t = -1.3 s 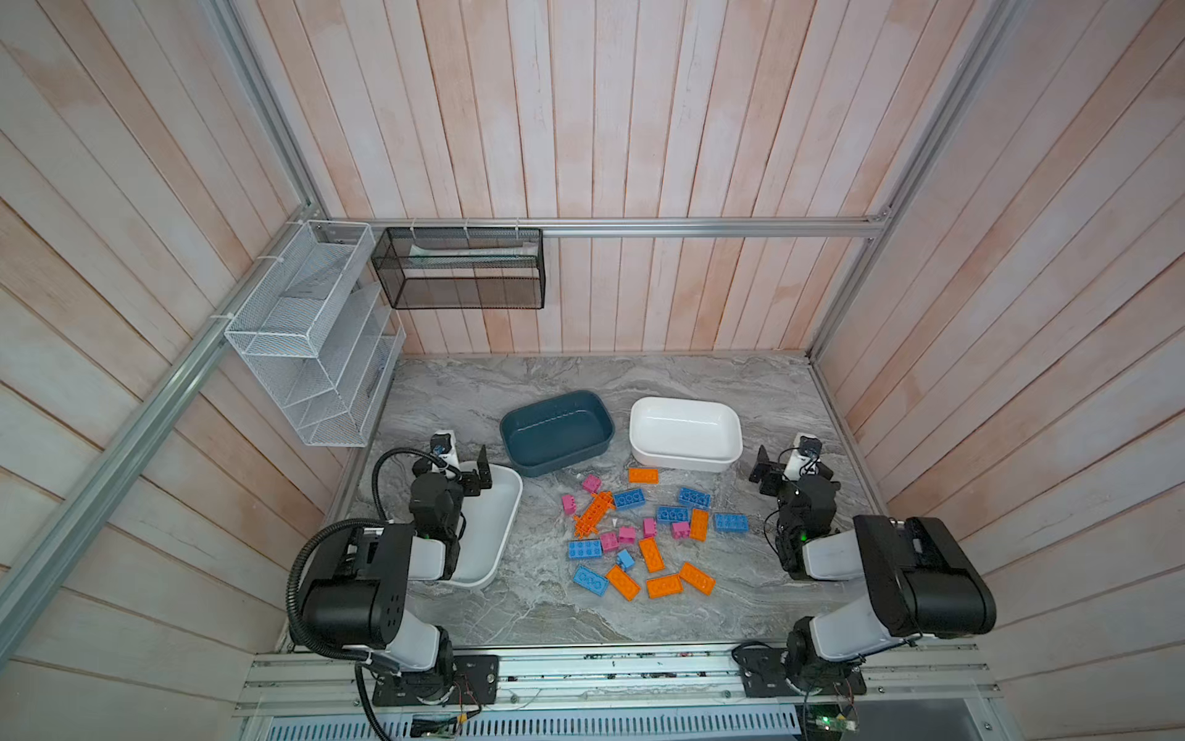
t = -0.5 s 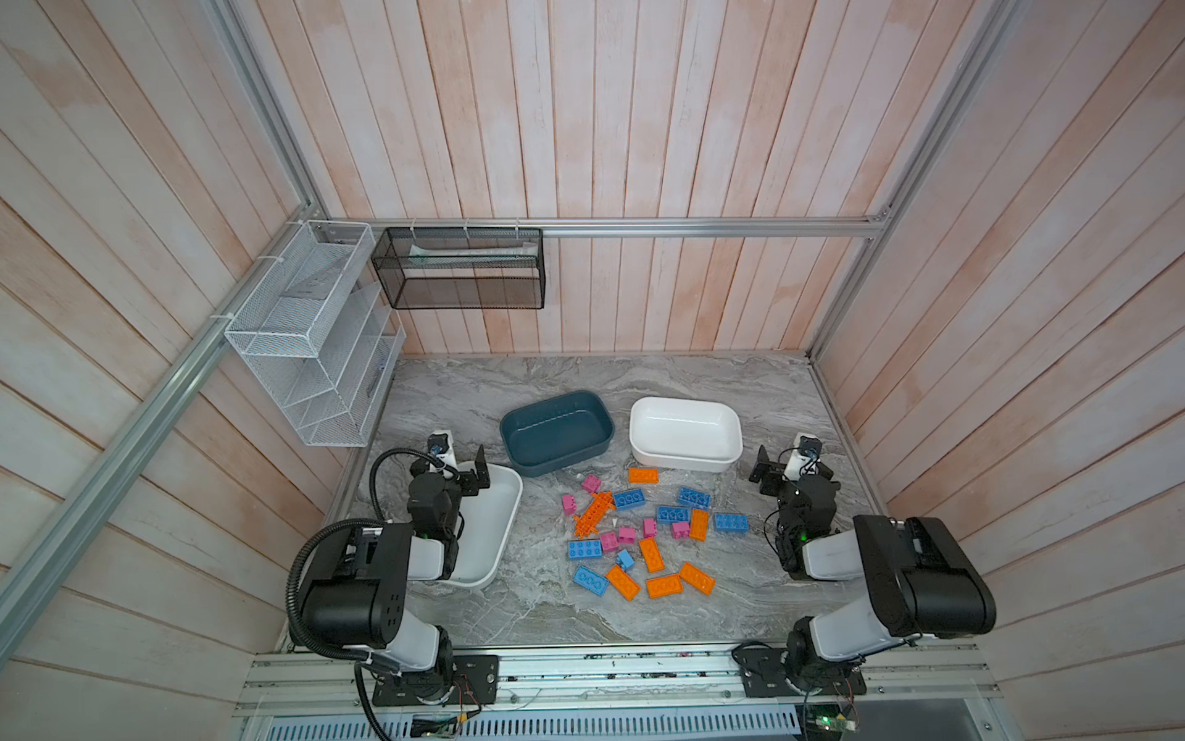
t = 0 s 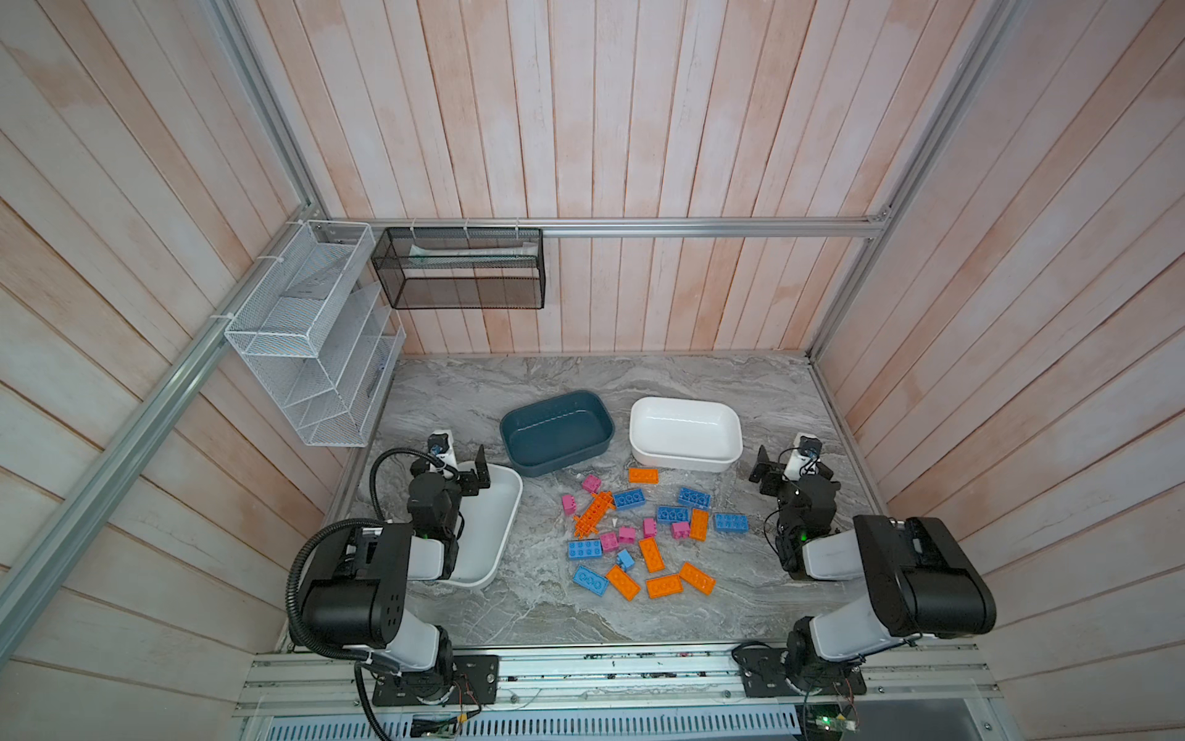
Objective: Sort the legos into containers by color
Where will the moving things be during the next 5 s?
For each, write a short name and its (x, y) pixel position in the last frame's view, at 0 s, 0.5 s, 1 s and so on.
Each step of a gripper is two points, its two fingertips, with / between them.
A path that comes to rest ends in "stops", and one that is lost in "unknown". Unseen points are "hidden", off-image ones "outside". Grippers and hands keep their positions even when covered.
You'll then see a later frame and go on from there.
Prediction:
small pink lego brick: (568, 502) (568, 502) (568, 502) (568, 502) hidden hidden hidden hidden hidden (481, 511) hidden
robot's left gripper: (436, 450)/(481, 447) (430, 437)/(476, 433) (442, 399)/(487, 390) (543, 467)/(583, 463) (555, 502)/(584, 497) (560, 511)/(581, 507) (565, 506)/(575, 505) (524, 460)/(535, 458) (467, 501)/(477, 496) (467, 504)/(481, 497) (475, 489)/(504, 478)
robot's right gripper: (761, 448)/(808, 456) (763, 440)/(810, 447) (756, 403)/(805, 398) (696, 459)/(733, 445) (676, 486)/(713, 470) (680, 497)/(718, 483) (681, 497)/(719, 484) (677, 497)/(713, 482) stops

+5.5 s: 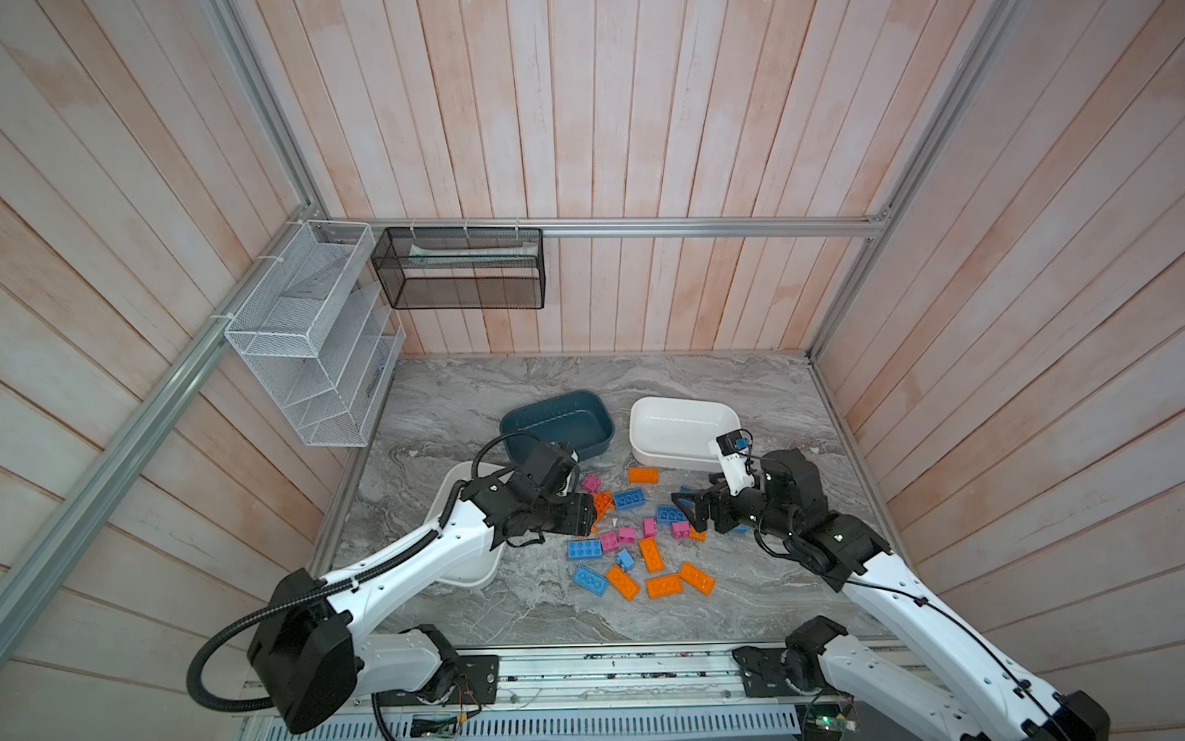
long orange lego piece: (592, 513) (592, 513) (592, 513) (588, 487) (560, 440) (544, 440) hidden (541, 443) (541, 443) (541, 443) hidden
robot's left gripper: (561, 513)/(595, 516) (584, 507)/(610, 518) (587, 505)/(603, 515) (592, 493)/(605, 500) (551, 424)/(565, 427) (539, 433)/(551, 438) (537, 418)/(568, 429) (576, 504)/(596, 536) (586, 535)/(596, 567) (586, 538)/(593, 557) (597, 516)/(603, 530)

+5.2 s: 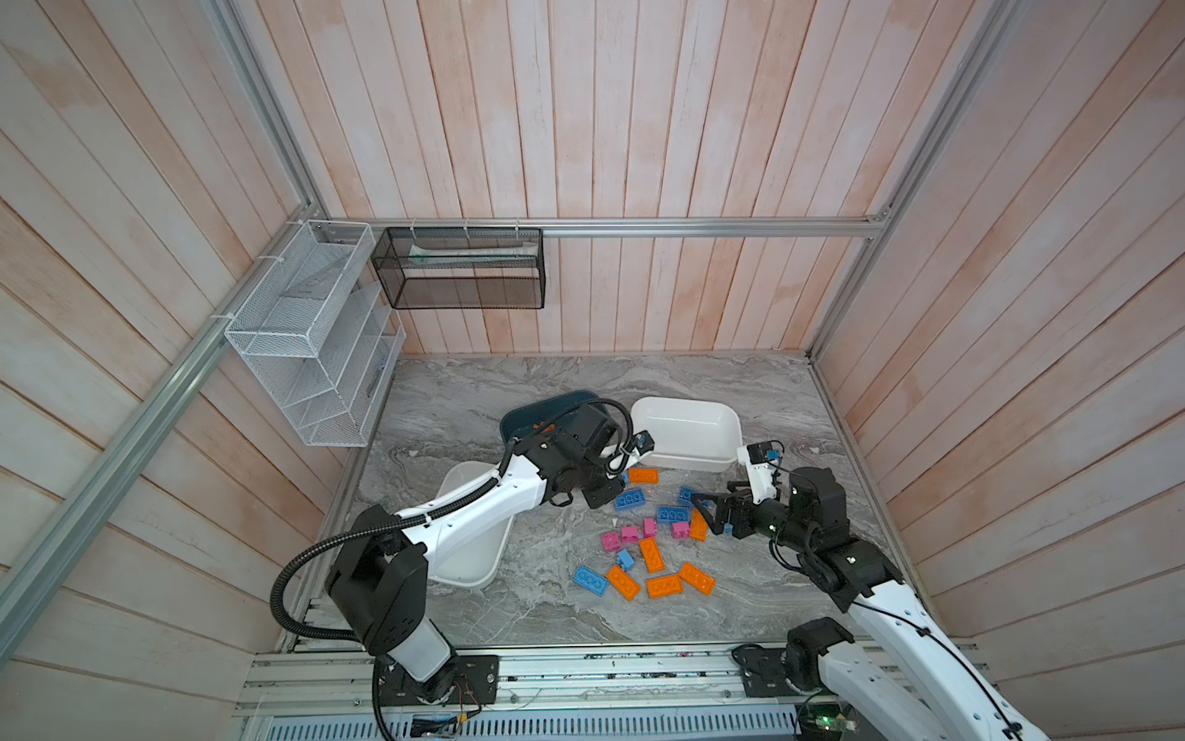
robot's left gripper: (615, 472)/(622, 485) (648, 426)/(658, 436) (662, 410)/(672, 419) (658, 408)/(676, 421) (607, 433)/(637, 448) (571, 476)/(599, 489) (584, 476)/(603, 487) (589, 479)/(600, 486) (576, 454)/(591, 461) (469, 485)/(486, 484) (464, 488)/(485, 486)
robot's right gripper: (693, 496)/(727, 485) (707, 473)/(743, 465) (715, 469)/(752, 461) (715, 472)/(751, 463) (711, 477)/(745, 467) stops

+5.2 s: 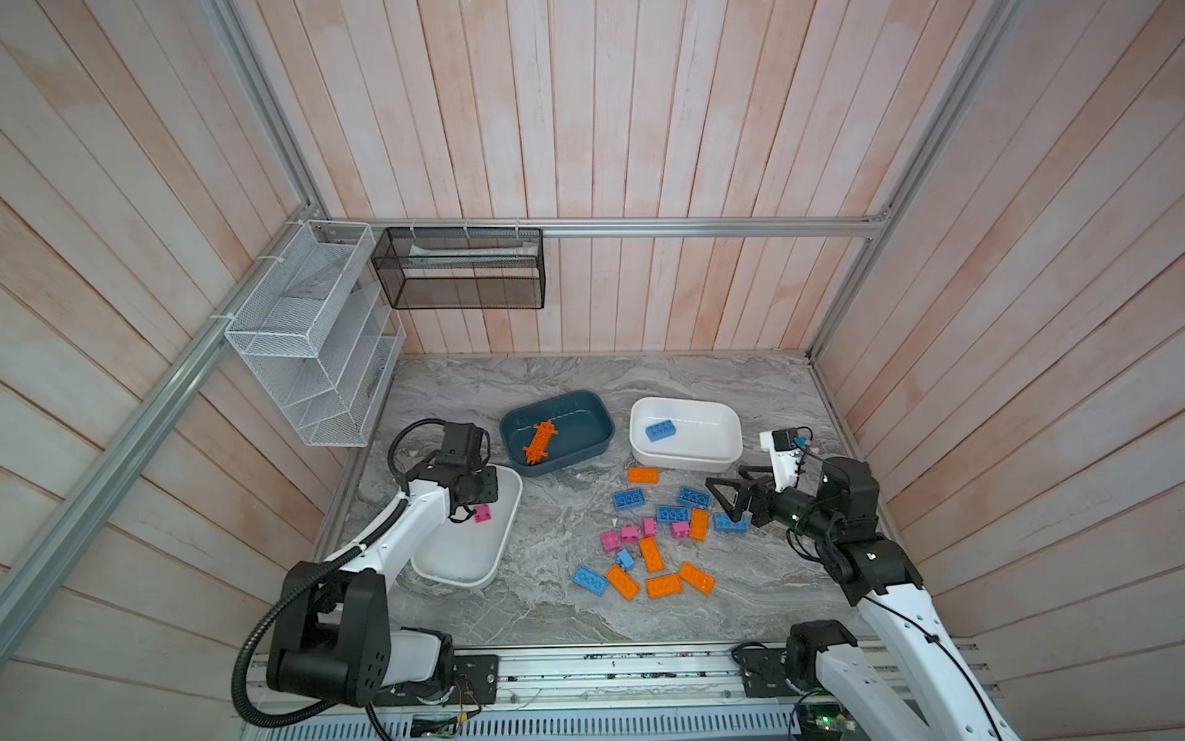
robot's left gripper: (470, 488)/(493, 486) (536, 518)/(568, 518) (561, 574)/(595, 558) (576, 585)/(602, 560) (581, 586)/(600, 564) (582, 585)/(592, 575) (580, 556)/(592, 548) (636, 443)/(650, 440) (658, 427)/(671, 427) (654, 431)/(683, 435) (631, 437)/(662, 458)
robot's right gripper: (708, 480)/(739, 470) (707, 481)/(737, 471) (706, 481)/(737, 471) (701, 491)/(727, 481) (690, 511)/(716, 504) (690, 514)/(716, 507) (690, 509)/(716, 504) (704, 477)/(734, 473) (723, 468)/(755, 466) stops

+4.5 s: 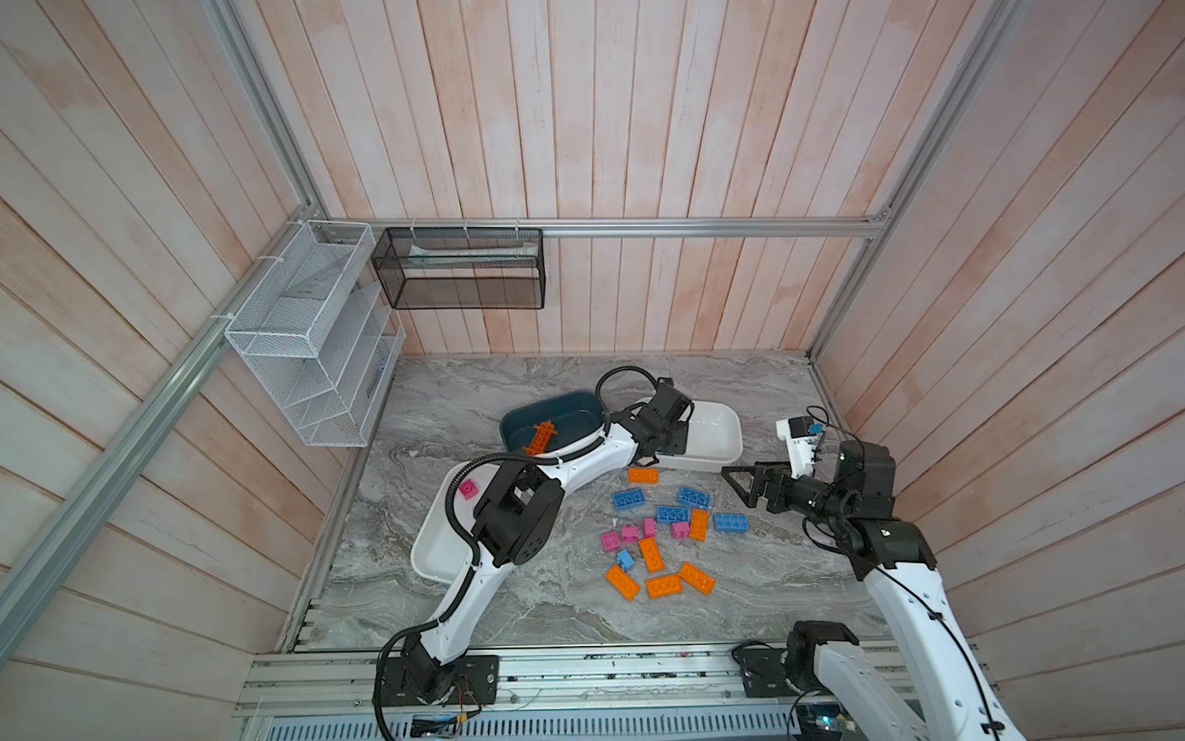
blue lego brick: (628, 498) (628, 498) (628, 498) (628, 498) (632, 489) (648, 463) (683, 426) (690, 439) stops
robot's left gripper: (656, 431)/(683, 435) (635, 433)/(666, 453) (620, 473)/(637, 498) (624, 483)/(636, 506) (628, 494)/(634, 506) (649, 453)/(656, 465) (683, 423)/(690, 433) (687, 422)/(697, 436) (669, 429)/(682, 451) (629, 468)/(636, 493) (631, 473)/(635, 498)

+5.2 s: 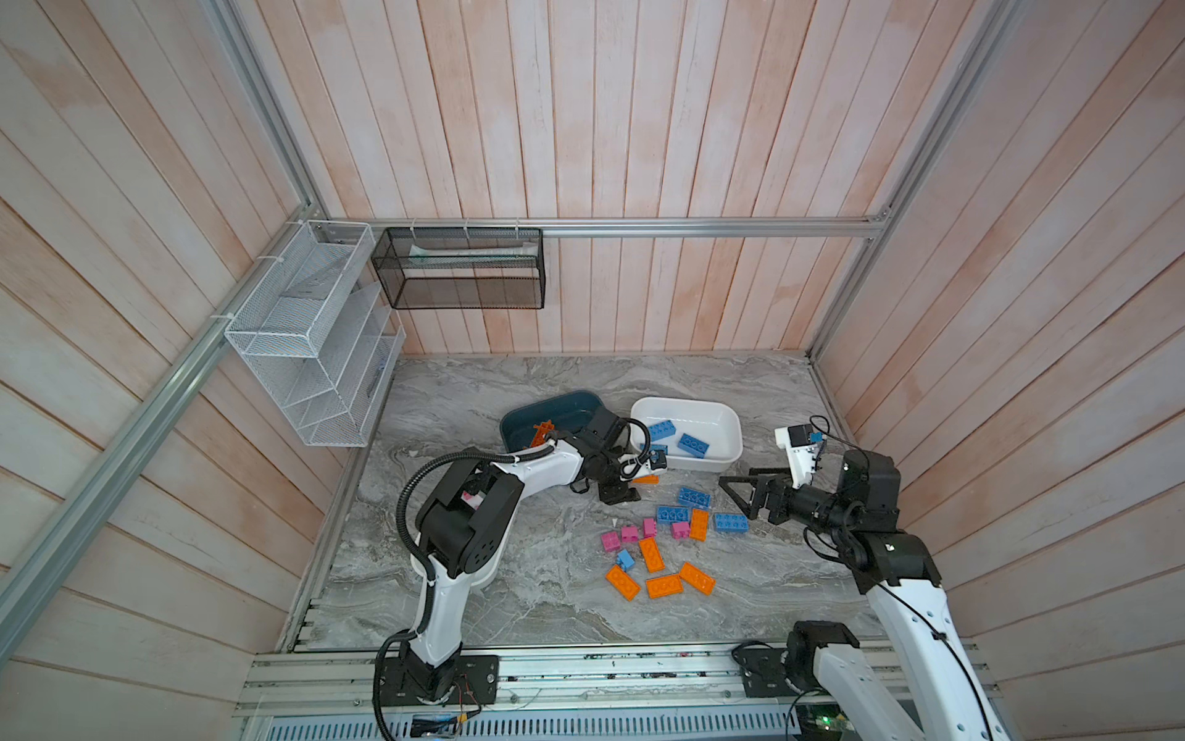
orange lego brick: (643, 476) (643, 476) hidden (646, 491) (646, 491) (646, 491) (637, 459) (613, 426) (576, 404) (561, 430) hidden
robot's left gripper: (635, 474)/(639, 499) (644, 478)/(646, 503) (648, 489)/(649, 508) (648, 479)/(651, 504) (647, 477)/(650, 504) (646, 484)/(648, 501) (645, 486)/(647, 498) (594, 414)/(603, 424) (570, 410)/(581, 414) (561, 414)/(576, 417) (563, 397)/(594, 407)
robot's right gripper: (721, 479)/(750, 473) (721, 480)/(749, 474) (721, 480)/(749, 474) (721, 480)/(749, 474) (721, 480)/(750, 474) (721, 479)/(749, 474) (721, 479)/(749, 474) (705, 474)/(729, 468) stops

